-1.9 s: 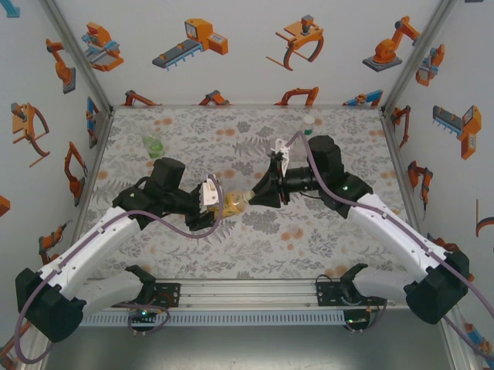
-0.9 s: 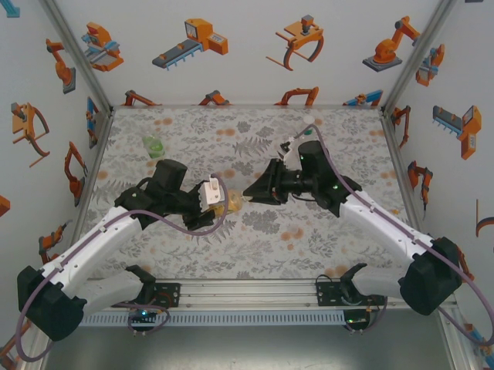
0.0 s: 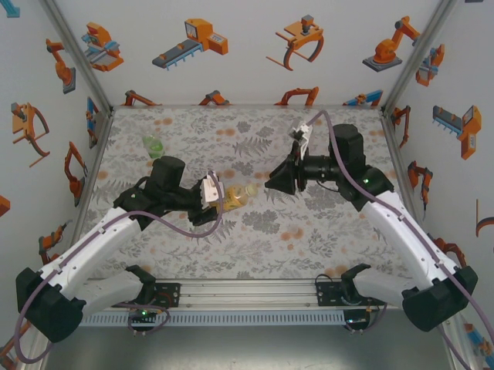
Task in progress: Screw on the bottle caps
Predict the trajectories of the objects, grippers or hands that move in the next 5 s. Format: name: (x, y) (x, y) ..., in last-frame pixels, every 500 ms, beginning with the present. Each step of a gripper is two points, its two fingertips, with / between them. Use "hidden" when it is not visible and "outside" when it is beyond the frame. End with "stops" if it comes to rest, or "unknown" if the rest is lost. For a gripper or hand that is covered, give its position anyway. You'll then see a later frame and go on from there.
robot's left gripper: (226, 196)/(228, 212) (229, 202)/(229, 219) (230, 205)/(230, 221) (230, 206)/(230, 222) (227, 202)/(228, 218) (222, 193)/(225, 209) (217, 192)/(222, 208) (224, 194)/(227, 210) (229, 200)/(229, 217) (230, 204)/(230, 220) (230, 204)/(230, 221)
robot's right gripper: (264, 171)/(268, 163) (263, 196)/(260, 177) (257, 205)/(253, 189) (254, 202)/(251, 190) (250, 191)/(250, 182) (250, 171)/(255, 172) (248, 170)/(251, 176) (254, 164)/(262, 165) (256, 187)/(257, 170) (256, 198)/(253, 179) (256, 202)/(252, 188)

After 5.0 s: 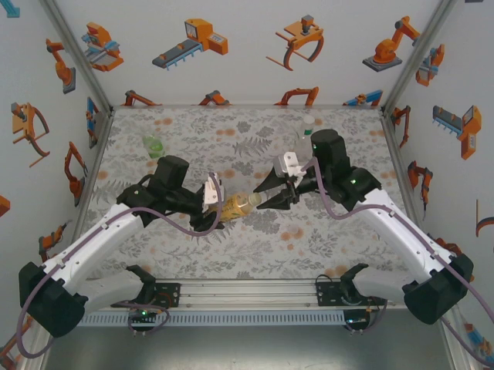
yellow-labelled bottle: (235, 207) (233, 205) (229, 200) (227, 195) (227, 194) (231, 200) (236, 208) (238, 211) (237, 211) (233, 207) (228, 203)
pale yellow bottle cap: (255, 199) (253, 197) (250, 190) (247, 187) (246, 184) (250, 191) (256, 199) (257, 202) (256, 202) (252, 199) (247, 195)
robot's left gripper: (230, 204)/(230, 221) (230, 205)/(230, 221) (225, 198)/(227, 214) (220, 191)/(224, 206) (221, 190)/(225, 205) (227, 197)/(229, 214) (234, 209)/(232, 224) (235, 211)/(232, 227) (235, 212)/(232, 227) (230, 208)/(229, 223) (222, 200)/(225, 215)
robot's right gripper: (256, 203)/(252, 188) (253, 199)/(250, 188) (248, 177)/(251, 173) (251, 170)/(255, 174) (248, 166)/(254, 170) (251, 178)/(257, 165) (258, 205)/(254, 184) (257, 209)/(251, 191) (255, 207)/(252, 195) (250, 199)/(249, 188) (247, 180)/(251, 178)

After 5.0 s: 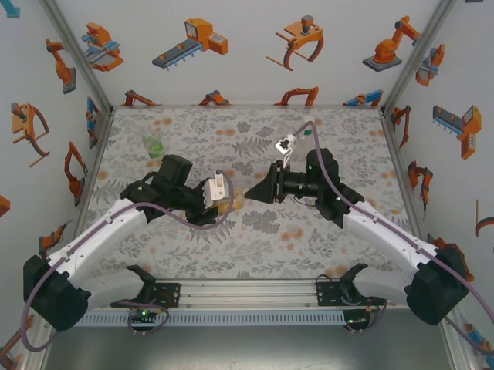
yellow-labelled bottle: (228, 203) (226, 200) (229, 198) (234, 205) (237, 210) (238, 213) (238, 214) (236, 212) (230, 205) (227, 200) (228, 197)
pale yellow bottle cap: (247, 195) (245, 193) (249, 190) (253, 196) (257, 202) (257, 204) (257, 204) (256, 203) (250, 197) (247, 192) (246, 186)
robot's left gripper: (222, 200)/(225, 215) (220, 197)/(223, 212) (225, 196)/(228, 211) (231, 204)/(230, 220) (235, 212)/(232, 227) (235, 213)/(232, 228) (235, 213)/(232, 228) (234, 213)/(232, 229) (225, 201)/(226, 218) (221, 196)/(224, 212) (220, 192)/(225, 211)
robot's right gripper: (247, 180)/(251, 178) (250, 177)/(253, 182) (250, 174)/(257, 177) (259, 193)/(262, 177) (259, 210)/(254, 190) (257, 210)/(253, 195) (255, 210)/(252, 196) (254, 205)/(251, 194) (248, 183)/(251, 178) (249, 174)/(253, 177) (248, 170)/(253, 174)

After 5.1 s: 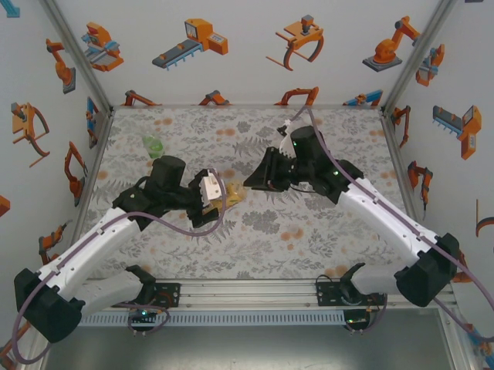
yellow-labelled bottle: (229, 197) (246, 180) (263, 154) (273, 144) stops
pale yellow bottle cap: (247, 185) (259, 163) (269, 136) (276, 125) stops
robot's left gripper: (222, 189)/(226, 211) (222, 185)/(227, 209) (222, 185)/(227, 210) (222, 185)/(227, 209) (223, 185)/(228, 210) (223, 185)/(228, 210) (211, 170)/(222, 192) (167, 142)/(193, 153) (140, 145)/(168, 143) (142, 138)/(167, 135) (142, 136)/(167, 132)
robot's right gripper: (248, 169)/(255, 172) (259, 152)/(267, 152) (263, 121)/(272, 121) (272, 116)/(281, 115) (273, 113)/(282, 112) (271, 112)/(282, 111) (272, 109)/(284, 108) (280, 115)/(294, 113) (285, 129)/(298, 128) (286, 133)/(299, 131) (286, 134)/(299, 133)

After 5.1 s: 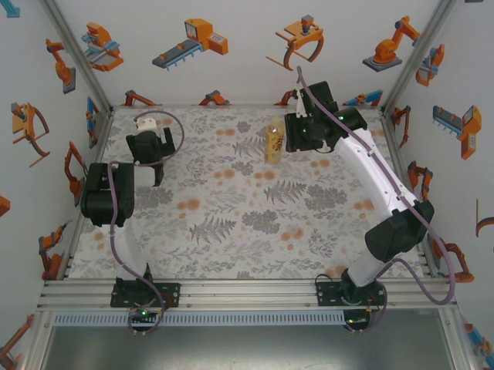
green-labelled clear bottle: (153, 144) hidden hidden (171, 135) (191, 135) (203, 143) (216, 151) (220, 141) (223, 127) (227, 122) (231, 123)
robot's left gripper: (142, 137)/(166, 132) (145, 133)/(163, 129) (152, 133)/(166, 132) (169, 122)/(182, 124) (197, 120)/(206, 129) (218, 131)/(220, 145) (230, 143)/(230, 158) (232, 138)/(232, 156) (238, 116)/(237, 138) (241, 111)/(239, 132) (245, 114)/(243, 131)
robot's right gripper: (286, 135)/(299, 133) (285, 135)/(298, 134) (289, 135)/(302, 133) (289, 139)/(302, 136) (269, 150)/(279, 142) (248, 160)/(254, 142) (229, 171)/(229, 151) (227, 167)/(226, 153) (229, 148)/(230, 133) (234, 140)/(237, 125) (238, 139)/(241, 124)

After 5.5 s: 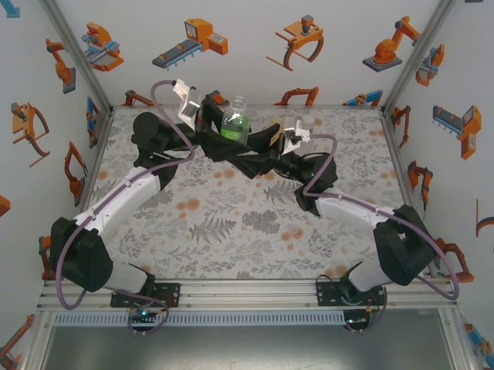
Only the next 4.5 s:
green-labelled clear bottle: (235, 125) (211, 118) (202, 120) (201, 126) (201, 132) (201, 136) stops
robot's left gripper: (244, 121)/(243, 136) (217, 109)/(220, 125) (211, 116)/(216, 130) (204, 127)/(211, 140) (205, 135)/(213, 146) (205, 134)/(213, 146) (205, 135)/(213, 146) (206, 135)/(213, 147) (206, 135)/(213, 147) (211, 141)/(218, 155)
robot's right gripper: (238, 146)/(242, 131) (238, 156)/(242, 140) (244, 156)/(253, 146) (269, 179)/(283, 177) (286, 206)/(300, 205) (286, 212)/(299, 212) (288, 216)/(298, 217) stops

